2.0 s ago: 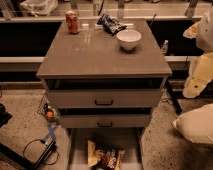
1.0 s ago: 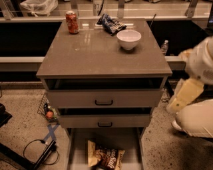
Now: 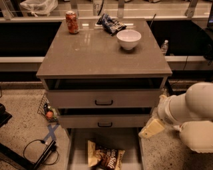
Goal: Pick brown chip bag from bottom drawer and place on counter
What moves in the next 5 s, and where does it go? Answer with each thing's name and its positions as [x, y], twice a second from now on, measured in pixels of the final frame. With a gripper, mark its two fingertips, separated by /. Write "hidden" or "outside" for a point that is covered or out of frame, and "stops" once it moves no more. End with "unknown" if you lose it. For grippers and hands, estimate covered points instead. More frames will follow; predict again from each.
robot gripper: [141, 135]/[161, 97] [139, 131]/[161, 93] [133, 130]/[155, 94] [121, 141]/[142, 110] [113, 144]/[134, 117] [107, 143]/[130, 120] [103, 146]/[126, 125] [102, 149]/[123, 127] [96, 155]/[116, 133] [93, 161]/[111, 139] [92, 165]/[107, 146]

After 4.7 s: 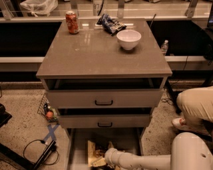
brown chip bag: [105, 157] [104, 157] [104, 157] [104, 157] [102, 158] [99, 160] [102, 158] [105, 154] [102, 138] [100, 124] [99, 120]
robot gripper: [92, 164]/[110, 142] [92, 166]/[106, 148] [93, 165]/[103, 153] [95, 163]/[101, 156] [94, 164]/[100, 155] [94, 165]/[100, 154] [98, 164]/[105, 152] [100, 160]/[108, 148] [95, 141]/[104, 130] [91, 126]/[101, 114] [90, 121]/[100, 109]

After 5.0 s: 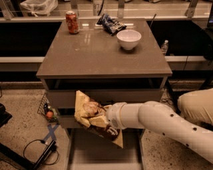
brown chip bag: [99, 120] [98, 106] [95, 84] [90, 57] [82, 42] [72, 33] [69, 29] [67, 29] [66, 33] [65, 37] [62, 41]
robot gripper: [90, 121]/[100, 109] [89, 106]/[99, 95] [84, 83]/[94, 71] [78, 55]/[87, 42] [69, 40]/[77, 28] [61, 32]/[67, 22] [58, 29]/[64, 18] [56, 27]/[62, 17] [55, 29]/[62, 16] [55, 30]/[62, 16] [51, 34]/[62, 14]

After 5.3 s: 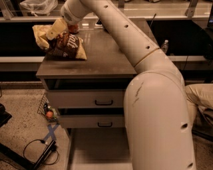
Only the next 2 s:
robot gripper: [48, 37]/[62, 12] [62, 22]/[77, 3] [81, 14]/[96, 0] [94, 16]/[111, 0] [99, 18]/[116, 0]

